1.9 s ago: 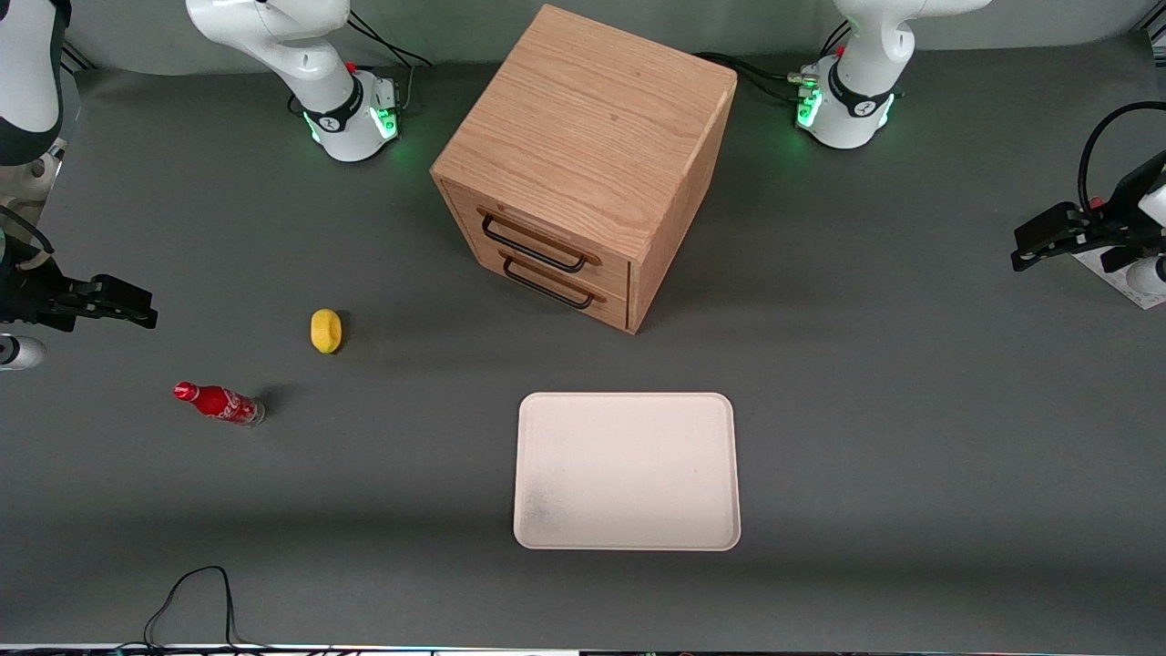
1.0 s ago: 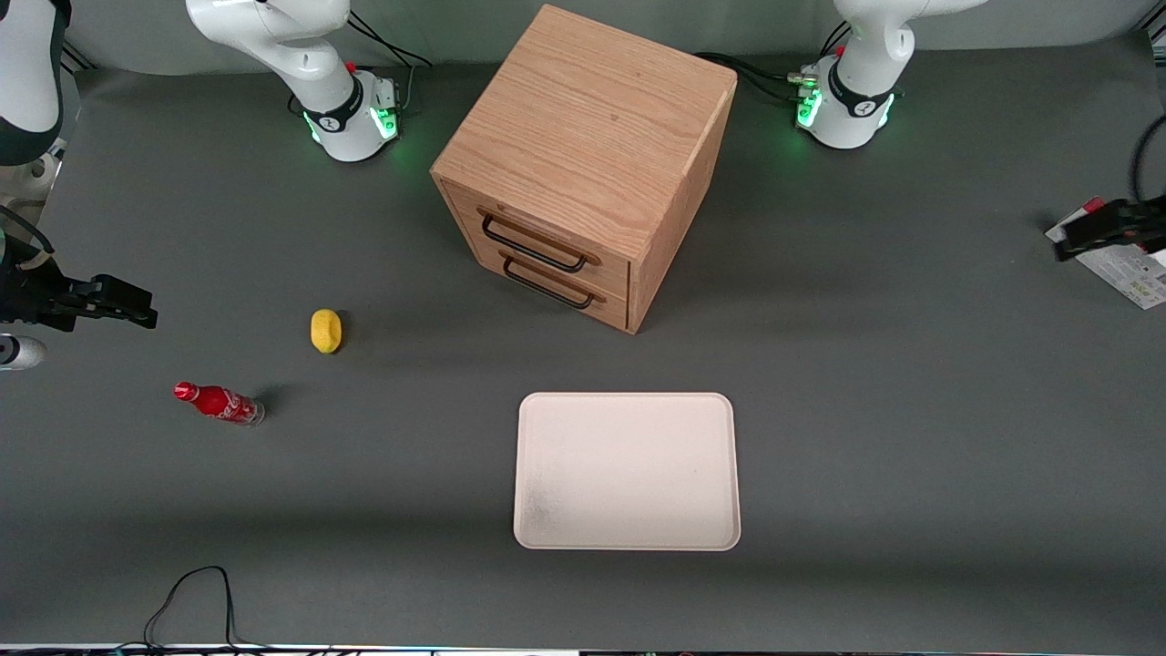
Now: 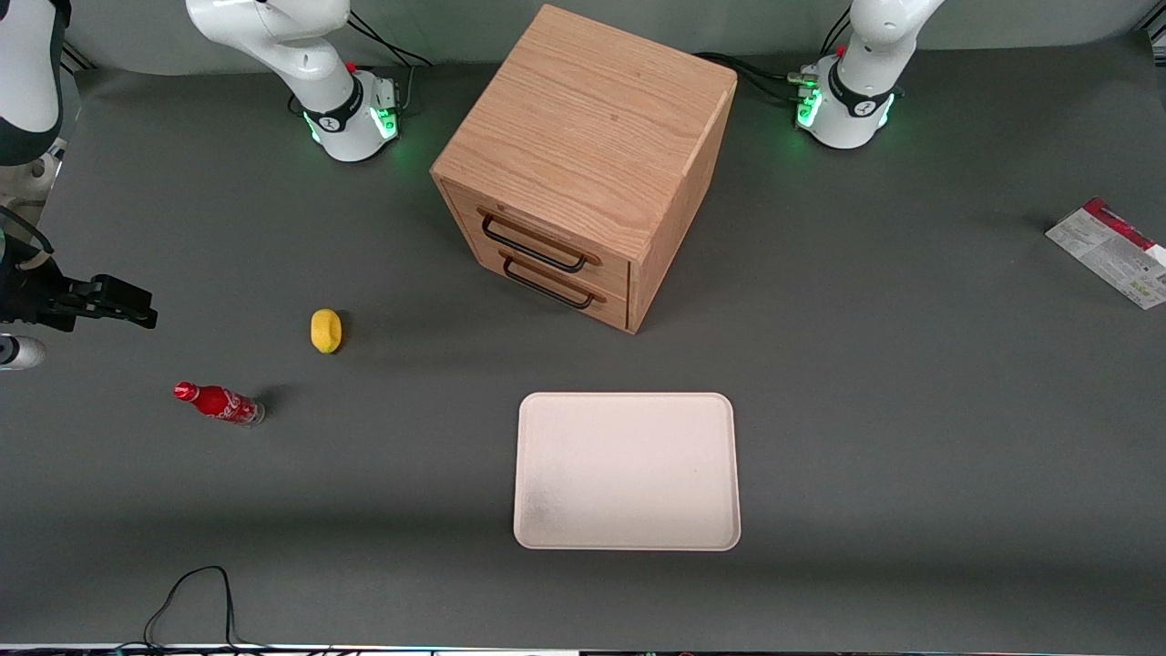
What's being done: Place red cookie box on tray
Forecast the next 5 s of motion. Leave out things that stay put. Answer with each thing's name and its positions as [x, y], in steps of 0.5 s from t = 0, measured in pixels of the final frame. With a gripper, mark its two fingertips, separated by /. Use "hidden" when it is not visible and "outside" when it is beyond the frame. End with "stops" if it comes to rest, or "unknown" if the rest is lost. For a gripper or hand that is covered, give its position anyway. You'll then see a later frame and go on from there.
red cookie box: [1119, 255] [1119, 255] [1119, 255] [1119, 255] [1119, 255] [1121, 254] [1130, 252] [1151, 230] hidden hidden [1142, 274]
gripper: outside outside outside [1160, 237]/outside [1133, 260]/[1150, 224] [1124, 265]/[1139, 234] [1130, 257]/[1132, 254] outside outside outside outside

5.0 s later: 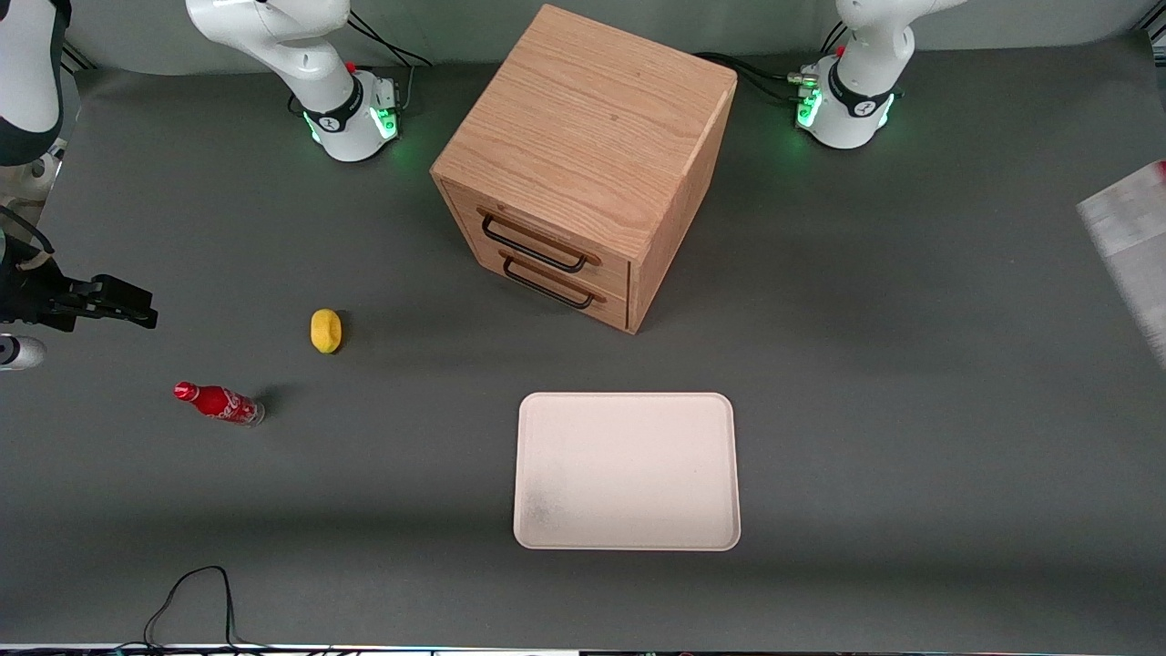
red cookie box: [1159, 270] [944, 331] [784, 380] [759, 410] [735, 441] [718, 460] stops
gripper: outside [940, 331]/[942, 331] [785, 376]/[787, 376] [754, 415]/[755, 415] [720, 446]/[722, 446] [715, 461]/[716, 461] [700, 459]/[731, 460] [709, 437]/[768, 437] [775, 335]/[852, 330] [946, 286]/[1035, 286] [994, 300]/[1076, 299]

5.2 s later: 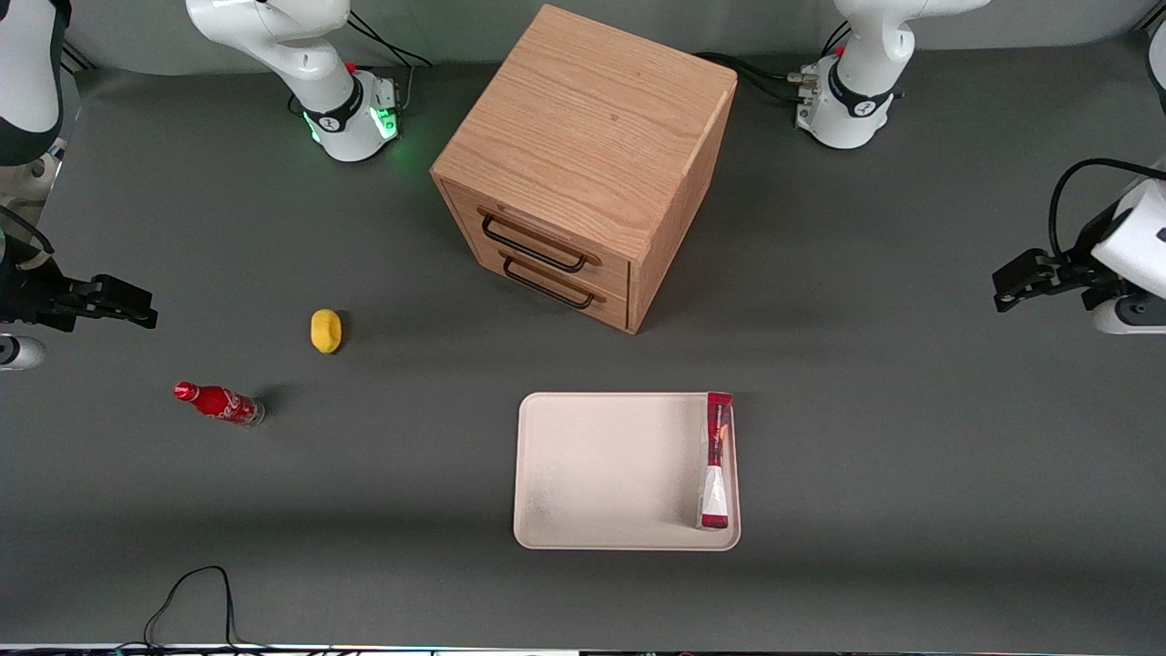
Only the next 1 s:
gripper: [1000, 305]/[1081, 303] [1010, 295]/[1089, 292] [1002, 281]/[1081, 280]

